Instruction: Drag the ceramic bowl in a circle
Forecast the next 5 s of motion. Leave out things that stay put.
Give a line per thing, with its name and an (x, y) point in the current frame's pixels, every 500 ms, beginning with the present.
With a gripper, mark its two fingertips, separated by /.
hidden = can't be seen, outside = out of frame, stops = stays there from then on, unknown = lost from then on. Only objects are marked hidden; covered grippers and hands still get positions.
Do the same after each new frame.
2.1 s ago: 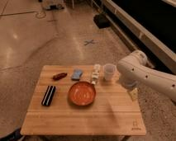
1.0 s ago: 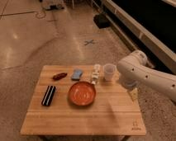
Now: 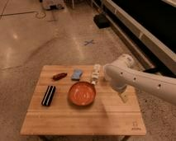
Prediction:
orange ceramic bowl: (82, 94) (82, 94) (82, 94) (82, 94) (82, 94) (82, 94) (82, 94) (82, 95) (83, 95) (80, 95) (78, 97)
robot's right gripper: (123, 100)/(108, 86) (111, 102)/(96, 90) (104, 104)/(89, 94) (102, 106)/(86, 97) (99, 107)/(82, 100) (95, 107)/(77, 102) (94, 109)/(76, 104) (92, 107)/(75, 104) (87, 105)/(76, 104) (77, 105)/(74, 105) (70, 107)/(67, 107)

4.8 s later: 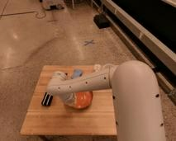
orange ceramic bowl: (79, 96) (78, 98) (76, 100) (75, 101) (75, 101) (75, 101) (75, 101) (77, 102) (67, 104) (70, 101) (70, 100)
robot's right gripper: (73, 105)/(70, 105) (66, 108)/(63, 109) (74, 106)/(63, 107) (91, 105)/(72, 105) (97, 110)/(78, 107) (98, 113)/(80, 107) (94, 112)/(81, 108) (87, 110)/(84, 109) (80, 107)/(77, 106) (83, 105)/(79, 104) (82, 103)/(78, 103)

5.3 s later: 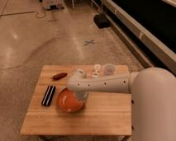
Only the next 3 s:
orange ceramic bowl: (71, 100) (69, 99) (73, 98) (76, 99) (79, 102) (78, 106) (75, 109)
robot's right gripper: (84, 103)/(80, 102) (82, 102)/(78, 102) (86, 100)/(82, 100) (88, 102)/(84, 101) (94, 104)/(90, 103) (91, 109)/(87, 109) (88, 110)/(84, 110)

